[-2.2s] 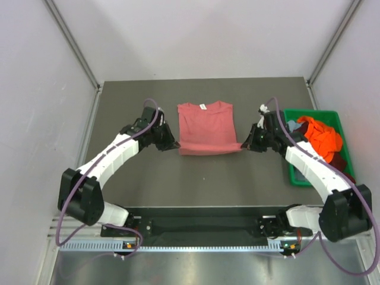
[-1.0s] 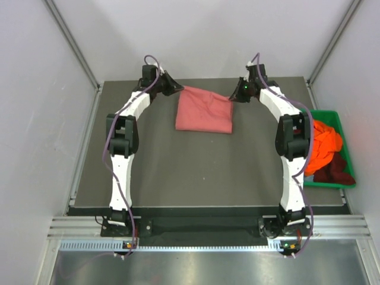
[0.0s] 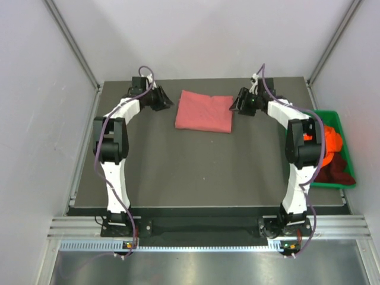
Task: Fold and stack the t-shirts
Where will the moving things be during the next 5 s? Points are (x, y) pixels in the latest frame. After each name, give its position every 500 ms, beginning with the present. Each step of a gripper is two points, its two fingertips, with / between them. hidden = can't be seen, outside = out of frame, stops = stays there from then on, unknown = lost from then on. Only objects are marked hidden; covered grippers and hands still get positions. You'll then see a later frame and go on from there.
robot's left gripper: (170, 107)/(174, 105) (177, 122)/(177, 122) (179, 94)/(182, 93) (186, 96)/(188, 94) (180, 91)/(183, 89) (190, 120)/(193, 118) (178, 110)/(182, 108) (185, 122)/(188, 120) (173, 125)/(176, 124) (167, 103)/(180, 100) (161, 109)/(175, 107)
robot's right gripper: (230, 110)/(238, 113) (231, 130)/(233, 130) (231, 117)/(233, 118) (223, 106)/(226, 107) (224, 102)/(226, 103) (220, 122)/(223, 124) (228, 121)/(231, 123) (221, 131)/(223, 132) (227, 132)/(229, 133) (236, 114)/(252, 117) (243, 121)/(260, 123)

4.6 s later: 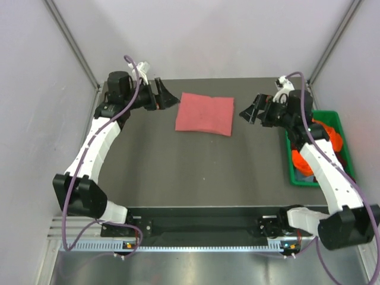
salmon pink t-shirt: (205, 114) (205, 114) (205, 114) (205, 114) (202, 114) (188, 112) (156, 110) (137, 108) (134, 107) stops
robot's left gripper: (167, 102)/(179, 100) (161, 104)/(174, 101) (172, 115)/(181, 112) (181, 112)/(183, 111) (181, 111)/(181, 111) (165, 112)/(165, 112) (129, 111)/(129, 111) (111, 110)/(111, 110) (101, 110)/(112, 105) (122, 98)/(138, 91) (175, 117)/(190, 120)
robot's right gripper: (240, 114)/(257, 116) (242, 122)/(259, 124) (240, 122)/(256, 124) (237, 124)/(253, 126) (236, 122)/(252, 124) (235, 122)/(251, 124) (233, 124)/(247, 126) (231, 125)/(245, 128) (233, 124)/(247, 127) (236, 121)/(251, 123) (244, 118)/(261, 119)

